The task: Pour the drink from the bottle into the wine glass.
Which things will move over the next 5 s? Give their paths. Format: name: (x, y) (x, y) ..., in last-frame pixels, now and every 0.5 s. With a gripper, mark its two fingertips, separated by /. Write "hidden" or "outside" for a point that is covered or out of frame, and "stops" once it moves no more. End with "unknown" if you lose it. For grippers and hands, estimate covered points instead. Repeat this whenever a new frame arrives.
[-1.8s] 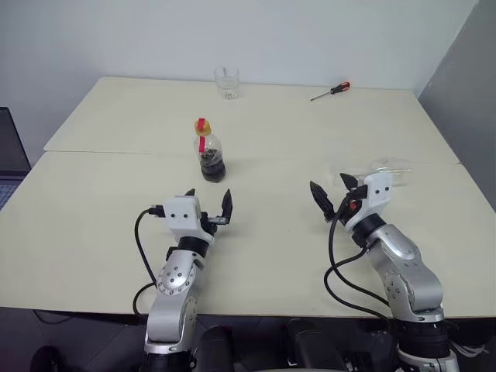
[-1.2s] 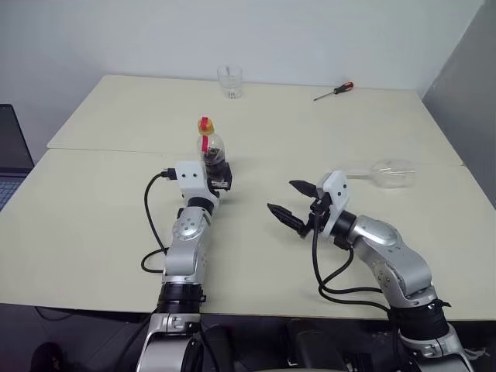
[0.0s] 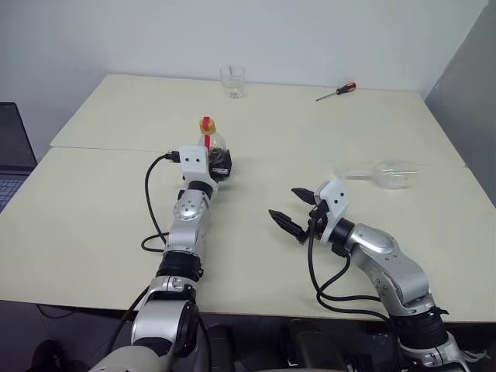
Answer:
plastic bottle of dark drink: (214, 151) (215, 150) (214, 151) (246, 160) (280, 177) (289, 184) (291, 184) (294, 184) (297, 187) (300, 190) (303, 191)
yellow bottle cap with red tape: (208, 124) (208, 123) (207, 125) (245, 134) (285, 151) (296, 159) (299, 159) (302, 158) (304, 160) (307, 162) (310, 162)
left gripper: (199, 150)/(229, 150) (203, 140)/(234, 140) (204, 139)/(229, 138) (241, 150)/(262, 154) (279, 166)/(299, 175) (290, 173)/(310, 184) (293, 174)/(312, 185) (294, 174)/(313, 186) (297, 175)/(315, 187) (302, 177)/(318, 190) (307, 178)/(321, 191)
right gripper: (269, 210)/(291, 189) (270, 209)/(292, 189) (277, 200)/(301, 181) (290, 165)/(320, 151) (293, 144)/(328, 137) (290, 146)/(323, 143) (290, 151)/(313, 148) (290, 157)/(309, 152) (293, 163)/(310, 154) (299, 169)/(309, 155) (303, 170)/(316, 156)

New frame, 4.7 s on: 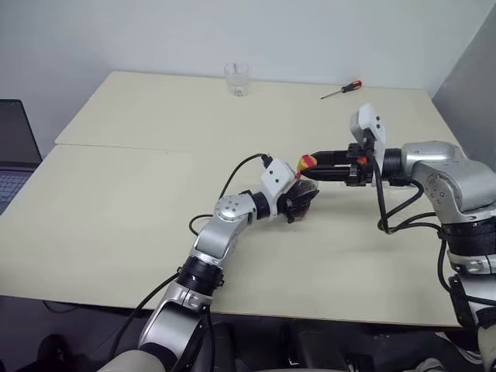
plastic bottle of dark drink: (301, 191) (304, 190) (308, 189) (311, 188) (311, 189) (310, 190) (309, 189) (308, 190) (307, 190) (304, 191) (308, 195)
yellow bottle cap with red tape: (308, 164) (311, 161) (315, 159) (318, 158) (319, 160) (317, 161) (317, 161) (317, 162) (315, 161) (313, 164) (319, 169)
left gripper: (304, 177)/(319, 191) (310, 178)/(323, 192) (316, 180)/(326, 194) (322, 181)/(329, 196) (323, 181)/(330, 196) (322, 182)/(329, 198) (321, 182)/(328, 198) (321, 183)/(328, 198) (317, 182)/(323, 198) (315, 183)/(321, 198) (319, 188)/(325, 203)
right gripper: (301, 172)/(309, 156) (304, 169)/(322, 156) (307, 165)/(336, 155) (306, 160)/(345, 156) (314, 158)/(334, 155) (311, 158)/(332, 154) (300, 159)/(338, 154) (308, 163)/(336, 159) (305, 163)/(322, 159) (308, 168)/(316, 154) (322, 171)/(326, 147)

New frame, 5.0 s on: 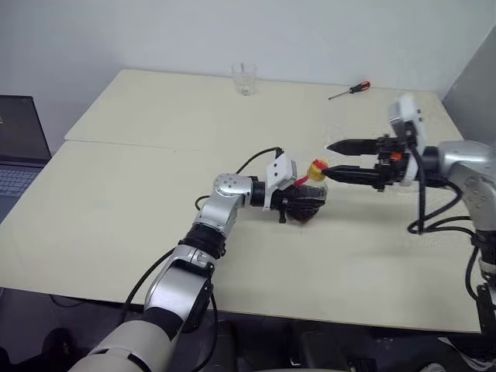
plastic bottle of dark drink: (308, 195) (313, 198) (315, 193) (315, 192) (315, 191) (315, 191) (316, 189) (308, 181) (300, 185) (322, 191) (319, 196)
yellow bottle cap with red tape: (319, 169) (322, 174) (328, 169) (327, 168) (328, 167) (328, 167) (329, 165) (316, 155) (307, 159) (332, 167) (329, 173)
left gripper: (319, 188)/(325, 203) (322, 191)/(329, 206) (326, 186)/(332, 202) (326, 186)/(332, 201) (326, 185)/(332, 200) (326, 184)/(332, 199) (326, 182)/(332, 196) (317, 172)/(325, 186) (310, 175)/(318, 189) (333, 184)/(340, 199) (331, 189)/(337, 205)
right gripper: (322, 171)/(326, 147) (338, 143)/(376, 122) (317, 160)/(357, 156) (307, 166)/(347, 159) (306, 167)/(346, 164) (313, 161)/(346, 162) (316, 160)/(338, 159) (305, 157)/(314, 145) (298, 163)/(301, 148) (325, 170)/(334, 137) (325, 154)/(361, 129)

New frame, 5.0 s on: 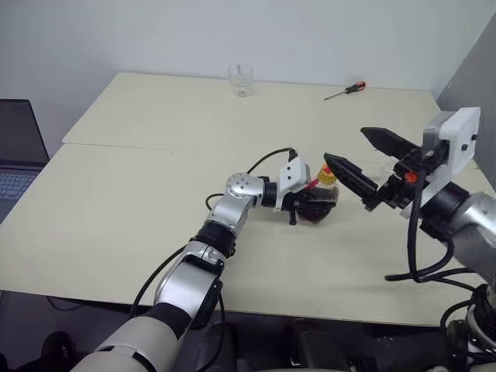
plastic bottle of dark drink: (319, 196) (325, 192) (320, 191) (321, 195) (323, 197) (324, 199) (327, 202) (324, 201) (319, 197) stops
yellow bottle cap with red tape: (329, 173) (335, 167) (331, 167) (331, 171) (333, 172) (335, 174) (342, 178) (340, 177) (332, 174) stops
left gripper: (331, 189)/(337, 205) (336, 186)/(342, 201) (331, 186)/(338, 201) (332, 188)/(339, 203) (333, 190)/(340, 205) (335, 192)/(341, 208) (338, 196)/(345, 211) (336, 194)/(342, 209) (329, 190)/(335, 205) stops
right gripper: (325, 154)/(361, 129) (318, 164)/(356, 159) (308, 159)/(346, 155) (312, 160)/(351, 157) (314, 163)/(353, 159) (315, 165)/(355, 162) (325, 174)/(361, 172) (328, 183)/(363, 179) (323, 181)/(357, 177) (315, 168)/(350, 167) (313, 164)/(347, 164)

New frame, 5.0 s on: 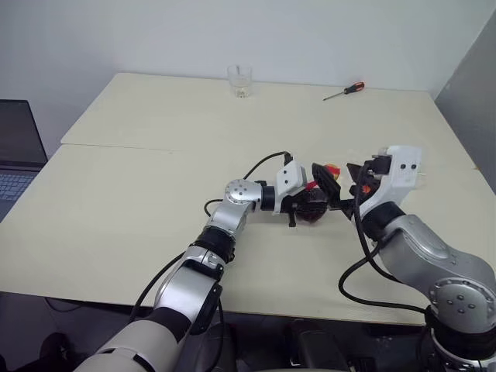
right gripper: (313, 164)/(347, 164) (313, 162)/(347, 162) (315, 162)/(346, 163) (319, 167)/(342, 167) (321, 170)/(341, 168) (324, 175)/(342, 167) (328, 181)/(338, 165) (328, 175)/(336, 159) (328, 179)/(332, 157) (327, 172)/(341, 142) (321, 151)/(353, 131)

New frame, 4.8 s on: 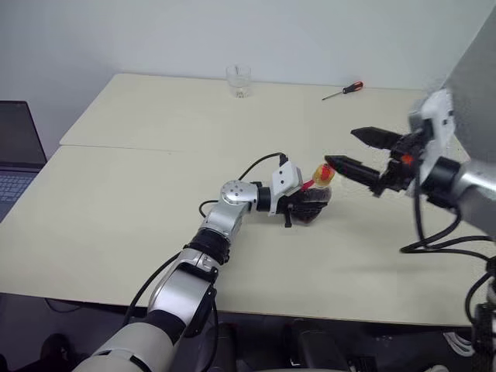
plastic bottle of dark drink: (312, 197) (315, 191) (315, 188) (316, 188) (316, 188) (317, 189) (317, 190) (314, 191) (307, 194) (309, 191) (257, 171)
yellow bottle cap with red tape: (324, 174) (325, 169) (329, 164) (329, 164) (329, 164) (329, 166) (328, 166) (343, 159) (436, 211) hidden hidden
left gripper: (322, 189)/(328, 205) (324, 183)/(330, 198) (325, 181)/(332, 195) (325, 181)/(332, 195) (325, 181)/(332, 195) (326, 182)/(332, 196) (326, 183)/(333, 198) (322, 184)/(329, 198) (315, 185)/(322, 199) (316, 184)/(324, 198) (254, 162)/(271, 170)
right gripper: (325, 157)/(351, 132) (315, 142)/(355, 131) (304, 146)/(342, 143) (307, 144)/(344, 142) (310, 144)/(346, 143) (311, 151)/(346, 148) (313, 157)/(336, 153) (323, 153)/(337, 147) (425, 205)/(439, 202) (412, 207)/(446, 201) (327, 213)/(353, 195)

